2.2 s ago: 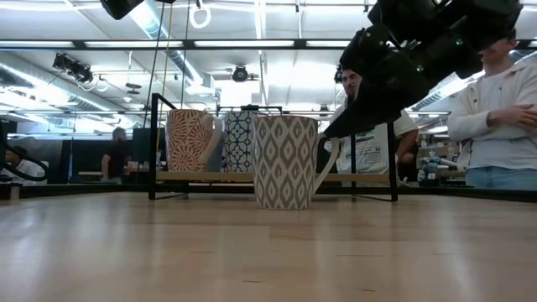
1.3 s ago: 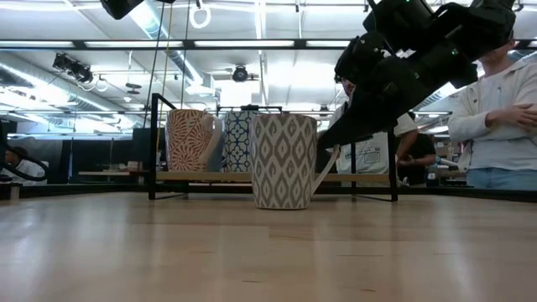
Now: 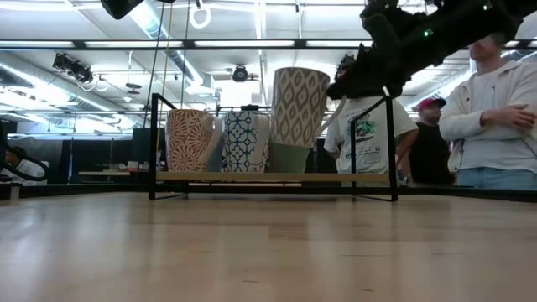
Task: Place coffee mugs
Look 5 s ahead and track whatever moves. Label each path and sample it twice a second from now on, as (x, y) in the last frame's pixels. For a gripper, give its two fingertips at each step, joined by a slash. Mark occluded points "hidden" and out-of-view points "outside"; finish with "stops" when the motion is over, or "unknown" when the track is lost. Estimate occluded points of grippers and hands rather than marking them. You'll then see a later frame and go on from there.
gray diamond-patterned mug: (302, 107) (300, 107) (298, 106) (295, 106) (298, 100) (297, 114) (294, 132) (291, 140) stops
robot's right gripper: (328, 94)/(330, 96) (327, 97)/(331, 99) (319, 110)/(323, 112) (315, 95)/(318, 97) (318, 84)/(323, 87) (317, 105)/(322, 107) (310, 123)/(315, 125) (308, 128)/(313, 130) (305, 130)/(311, 132) stops

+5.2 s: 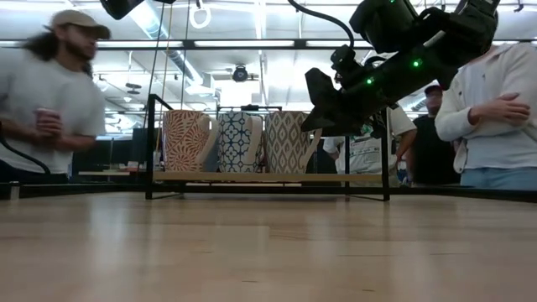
robot's right gripper: (303, 129)/(314, 134) (302, 128)/(314, 134) (299, 115)/(310, 120) (303, 54)/(311, 64) outside outside outside outside outside outside outside

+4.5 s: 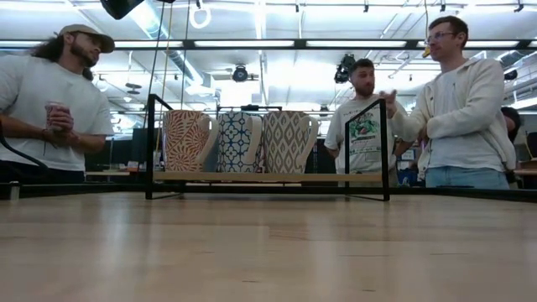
yellow mug: hidden hidden hidden (534, 117) (450, 138) (416, 150) (398, 159) (387, 164) stops
robot's right gripper: outside outside outside outside (395, 119)/(392, 119) (357, 139)/(354, 139) (351, 146)/(346, 146) (355, 147)/(340, 146) (347, 139)/(326, 137) (354, 88)/(334, 89) (378, 19)/(361, 24)

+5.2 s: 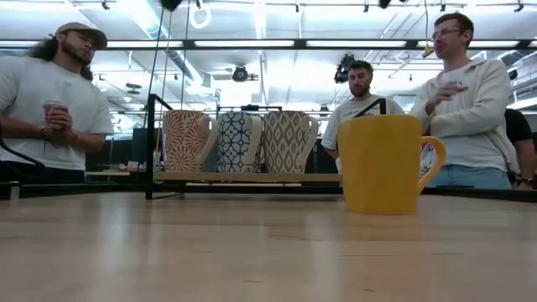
yellow mug: (385, 164) (385, 164) (385, 164) (385, 164) (385, 164) (375, 164) stops
robot's left gripper: outside (274, 3)/outside (320, 63)/(326, 54) (331, 106)/(338, 100) (336, 119)/(343, 115) (342, 119)/(348, 113) (344, 113)/(350, 106) (332, 69)/(336, 60) (315, 90)/(318, 83) (310, 97)/(313, 90) (308, 99)/(312, 92)
robot's right gripper: (402, 5)/(386, 10) (463, 45)/(447, 51) (479, 95)/(461, 100) (485, 130)/(466, 133) (463, 157)/(450, 157) (419, 153)/(411, 151) (420, 142)/(412, 144) (397, 51)/(388, 61) (375, 33)/(365, 45) (382, 87)/(370, 93) (373, 122)/(363, 123)

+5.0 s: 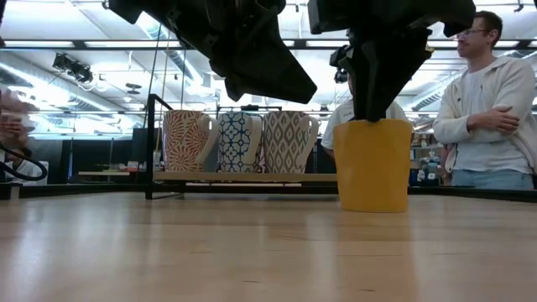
yellow mug: (373, 165) (373, 165) (370, 165) (368, 163) (338, 70) (323, 72) (322, 94) (324, 119) (326, 139) (327, 150) (327, 152)
robot's left gripper: (308, 99)/(312, 92) (308, 99)/(311, 93) (308, 98)/(311, 91) (265, 47)/(263, 36) (189, 49)/(184, 41) (185, 80)/(180, 71) (188, 82)/(184, 73) stops
robot's right gripper: (373, 122)/(363, 123) (380, 145)/(370, 145) (379, 153)/(376, 153) (385, 148)/(384, 148) (358, 56)/(357, 56) (332, 55)/(332, 55) (332, 89)/(332, 89) (330, 112)/(330, 112) (328, 132)/(328, 132) (331, 144)/(331, 144) (330, 145)/(328, 144)

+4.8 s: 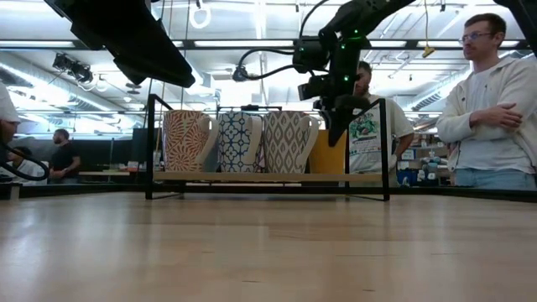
robot's left gripper: (190, 83)/(186, 75) (190, 83)/(186, 75) (190, 83)/(186, 74) (190, 83)/(186, 74) (186, 80)/(180, 70) (177, 3)/outside outside outside outside outside outside
robot's right gripper: (330, 145)/(330, 144) (330, 145)/(327, 144) (330, 145)/(325, 143) (328, 132)/(323, 131) (334, 101)/(328, 103) (337, 79)/(328, 84) (323, 37)/(313, 49) outside/(279, 0) stops

